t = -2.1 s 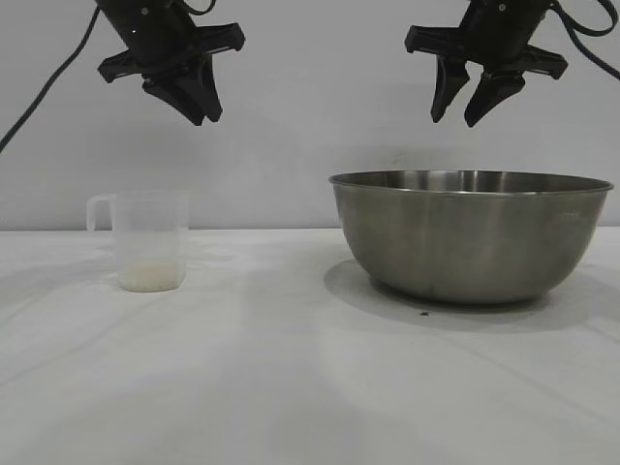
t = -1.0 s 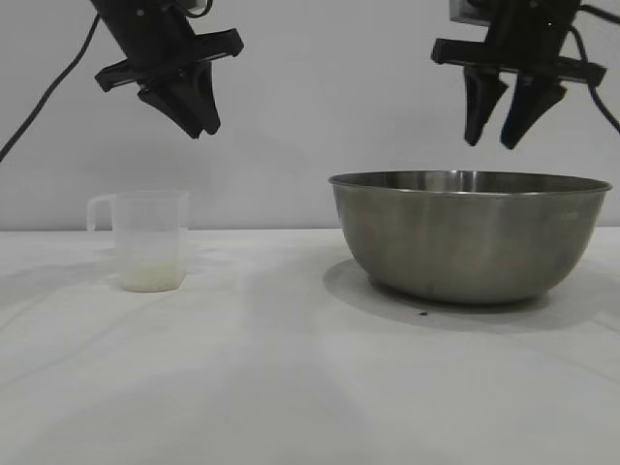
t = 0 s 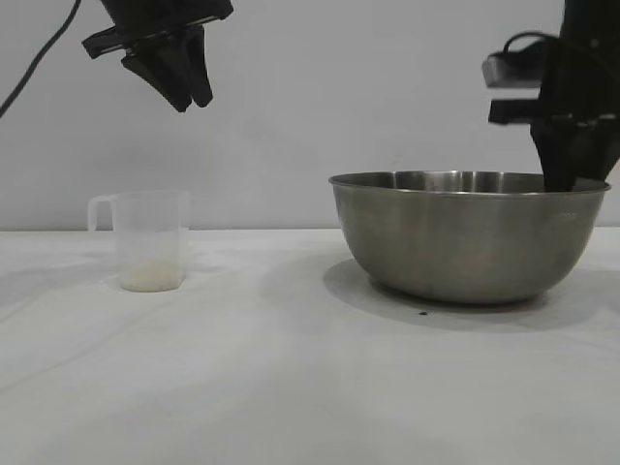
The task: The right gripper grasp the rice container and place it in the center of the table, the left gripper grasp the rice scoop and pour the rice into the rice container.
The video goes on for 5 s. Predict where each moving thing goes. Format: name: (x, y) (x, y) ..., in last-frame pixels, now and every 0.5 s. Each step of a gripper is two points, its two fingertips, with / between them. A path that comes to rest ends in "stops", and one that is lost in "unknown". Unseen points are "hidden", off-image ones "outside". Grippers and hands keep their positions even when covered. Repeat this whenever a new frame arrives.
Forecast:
stainless steel bowl: (470, 232) (409, 246) (368, 257) (361, 261) (355, 264) stops
left gripper: (182, 110)/(203, 106) (183, 109)/(204, 105) (183, 108)/(204, 104) (182, 108)/(204, 104) (181, 103)/(202, 98) (170, 69)/(191, 64) (150, 68)/(173, 64) (55, 114)/(86, 111) (26, 172)/(58, 171) (46, 224)/(80, 224) (47, 242)/(93, 235)
right gripper: (560, 208)/(579, 206) (517, 221)/(531, 219) (504, 200)/(526, 198) (538, 150)/(573, 149) (566, 108)/(612, 108) outside outside outside outside outside outside

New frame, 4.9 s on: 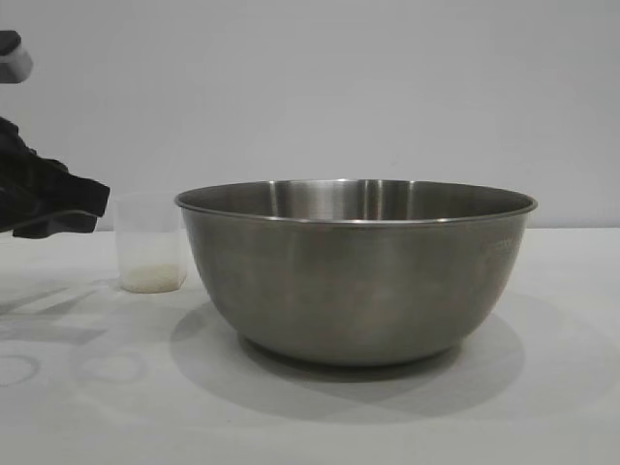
clear plastic measuring cup: (147, 239) (148, 239) (157, 241) (161, 199) (219, 158) (280, 118) (298, 105) (309, 98) (309, 100) (265, 119) (114, 214)
left gripper: (44, 236)/(91, 231) (60, 257)/(102, 247) (103, 236)/(124, 232) (116, 186)/(133, 182) (222, 126)/(232, 116) (332, 66)/(335, 50) (357, 60)/(364, 44) (373, 58)/(382, 42) (352, 58)/(359, 42) (239, 81)/(252, 69) (74, 191)/(96, 187)

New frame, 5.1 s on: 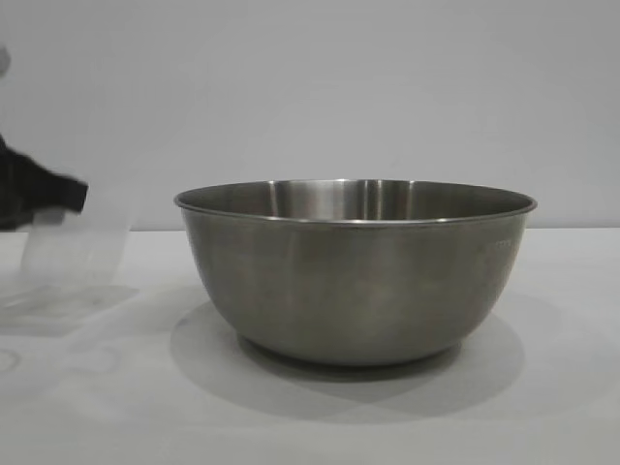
clear plastic measuring cup: (77, 236) (91, 254) stops
left gripper: (34, 217)/(58, 215) (1, 293)/(15, 292) outside outside outside outside outside outside outside outside outside

